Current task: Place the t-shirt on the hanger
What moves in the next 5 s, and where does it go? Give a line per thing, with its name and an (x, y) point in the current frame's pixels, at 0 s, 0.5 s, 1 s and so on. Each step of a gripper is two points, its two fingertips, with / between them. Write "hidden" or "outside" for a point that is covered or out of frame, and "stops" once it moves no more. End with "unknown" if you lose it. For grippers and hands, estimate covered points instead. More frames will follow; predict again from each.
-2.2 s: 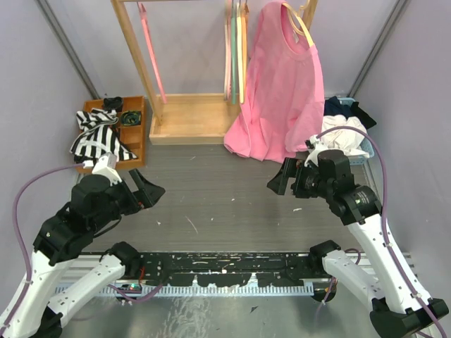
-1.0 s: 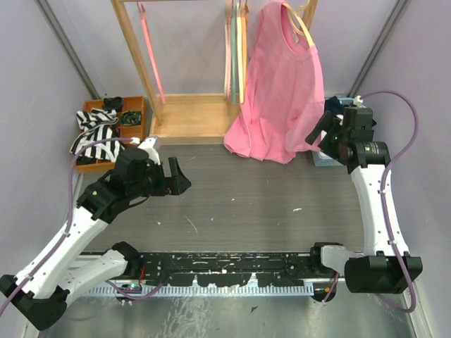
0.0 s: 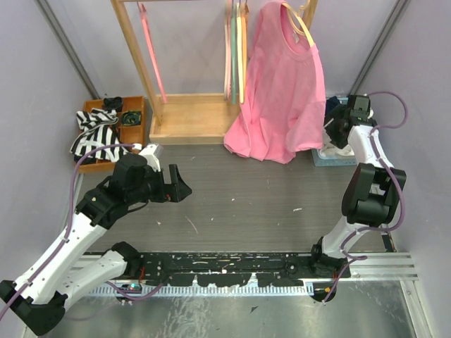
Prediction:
white t-shirt: (341, 137) (341, 136) (341, 135) (341, 134) (335, 137) (303, 152) (274, 158) (234, 176) (211, 183) stops
robot's left gripper: (169, 190)/(190, 190) (168, 189)/(190, 189) (164, 189)/(186, 188) (158, 185)/(180, 185) (149, 187)/(172, 188) (151, 187)/(173, 189) (152, 188)/(174, 190) (153, 189)/(175, 190) (168, 180)/(185, 184) (175, 172)/(194, 174) (189, 167)/(190, 168)
robot's right gripper: (318, 129)/(331, 142) (316, 136)/(317, 137) (332, 124)/(333, 124) (371, 87)/(371, 88) (369, 72)/(370, 72) (321, 106)/(321, 106) (287, 117)/(287, 117) (233, 137)/(233, 138) (205, 145)/(206, 145) (199, 147)/(200, 147) (197, 147)/(198, 147)

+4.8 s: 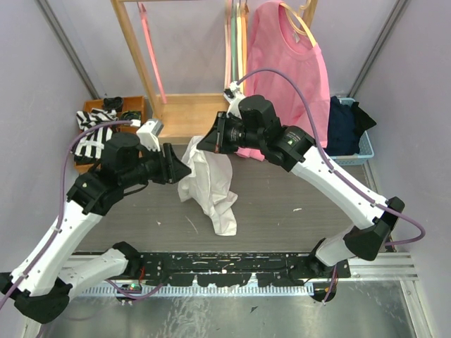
white t-shirt: (209, 182) (207, 183) (201, 194) (198, 199) (198, 200) (197, 200) (195, 197) (194, 198) (214, 189) (199, 179) (184, 169)
robot's left gripper: (181, 169)/(191, 169) (184, 161)/(184, 161) (173, 163)/(173, 163) (171, 163)/(171, 163) (168, 164)/(168, 164) (166, 165)/(166, 165) (164, 165)/(164, 165) (153, 153)/(153, 153) (144, 145)/(144, 145) (139, 121)/(139, 121) (126, 102)/(126, 102)
robot's right gripper: (198, 147)/(199, 147) (197, 148)/(197, 148) (206, 167)/(219, 165) (227, 223)/(239, 218) (225, 226)/(237, 222) (231, 231)/(234, 230) (236, 217)/(236, 217) (250, 164)/(251, 163) (306, 121)/(307, 121) (316, 106)/(317, 106) (270, 126)/(271, 126)

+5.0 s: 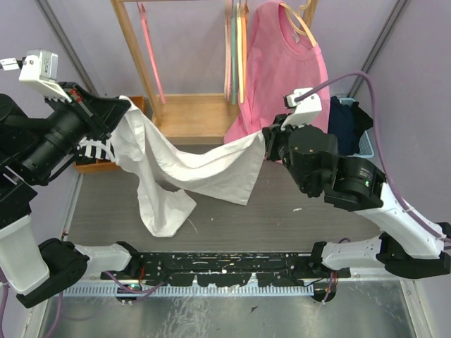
white t-shirt: (183, 168) (201, 166) (219, 165) (231, 179) (230, 193) stops
robot's left gripper: (129, 100)/(129, 100) (203, 71)/(203, 71) (194, 102)/(194, 102) (175, 163)/(175, 163) (167, 172)/(167, 172) (165, 184)/(165, 184) (167, 191)/(167, 191) (168, 194)/(168, 194) (168, 194)/(168, 194) (168, 193)/(168, 193) (170, 198)/(170, 198)
robot's right gripper: (266, 128)/(266, 128) (324, 114)/(324, 115) (280, 153)/(281, 153) (226, 226)/(227, 226) (209, 188)/(224, 182) (229, 172)/(245, 171) (223, 159)/(240, 158) (221, 151)/(236, 150) (234, 166)/(235, 166) (251, 172)/(252, 172) (243, 156)/(257, 157)

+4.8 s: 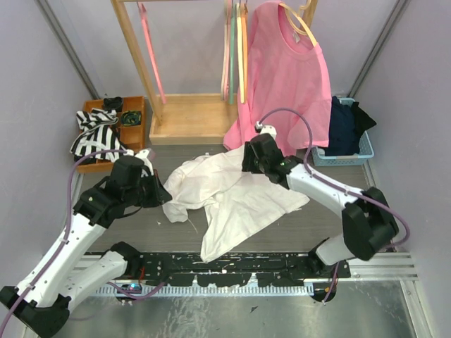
white t-shirt: (233, 194) (233, 194) (237, 200) (237, 215) (237, 219) (236, 219) (234, 219) (236, 215) (237, 210) (236, 216) (236, 219)
robot's left gripper: (170, 197)/(170, 197) (170, 198)/(170, 198) (170, 193)/(170, 193) (171, 190)/(171, 190) (167, 193)/(171, 193) (162, 189)/(179, 187) (186, 173)/(201, 171) (195, 179)/(199, 179) (194, 176)/(199, 175) (191, 172)/(200, 171) (217, 175)/(228, 176)
robot's right gripper: (245, 164)/(258, 165) (244, 157)/(250, 158) (261, 165)/(261, 165) (257, 220)/(258, 220) (249, 204)/(261, 206) (253, 183)/(269, 186) (251, 187)/(259, 188) (254, 169)/(255, 169) (254, 146)/(256, 146) (264, 206)/(265, 206) (265, 227)/(266, 227)

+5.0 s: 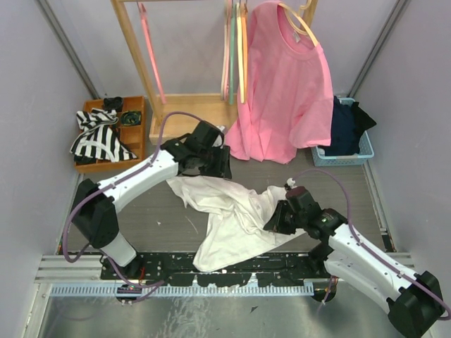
white t-shirt: (236, 219) (237, 221) (237, 223) (233, 223) (230, 223) (230, 223) (230, 220) (233, 210) (227, 211) (223, 212) (227, 215)
robot's left gripper: (220, 176)/(230, 176) (220, 195)/(227, 196) (205, 212)/(211, 212) (213, 181)/(226, 183) (233, 192)/(246, 196) (235, 194)/(238, 194) (230, 182)/(230, 182) (209, 142)/(209, 142) (187, 107)/(187, 107) (195, 181)/(195, 181) (200, 214)/(200, 214)
robot's right gripper: (265, 229)/(266, 229) (264, 230)/(265, 231) (264, 230)/(265, 230) (263, 231)/(264, 231) (262, 233)/(263, 233) (261, 233)/(262, 233) (261, 223)/(262, 223) (255, 168)/(256, 168) (254, 125)/(255, 125) (253, 208)/(255, 208) (250, 241)/(257, 241)

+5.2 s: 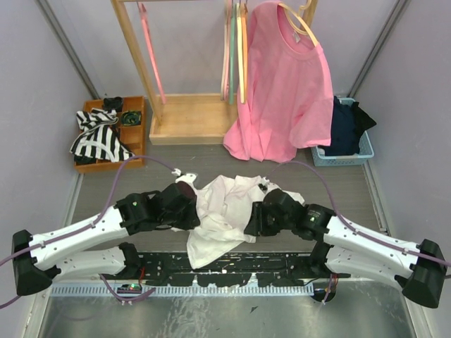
white t-shirt: (228, 215) (226, 215) (228, 215) (228, 215) (228, 215) (228, 215) (226, 214) (223, 201) (214, 172) (204, 157) (213, 162)
robot's left gripper: (198, 222)/(198, 222) (194, 231)/(194, 231) (196, 232)/(196, 232) (196, 231)/(196, 231) (196, 231)/(196, 231) (197, 231)/(197, 231) (201, 220)/(201, 220) (195, 159)/(195, 159) (181, 85)/(181, 85) (174, 65)/(174, 65) (187, 107)/(187, 107)
robot's right gripper: (245, 232)/(253, 231) (235, 223)/(247, 222) (240, 236)/(247, 234) (249, 245)/(258, 242) (239, 236)/(251, 232) (239, 241)/(251, 237) (241, 226)/(241, 226) (247, 142)/(248, 142) (233, 94)/(234, 94) (249, 74)/(250, 74) (257, 118)/(258, 118)

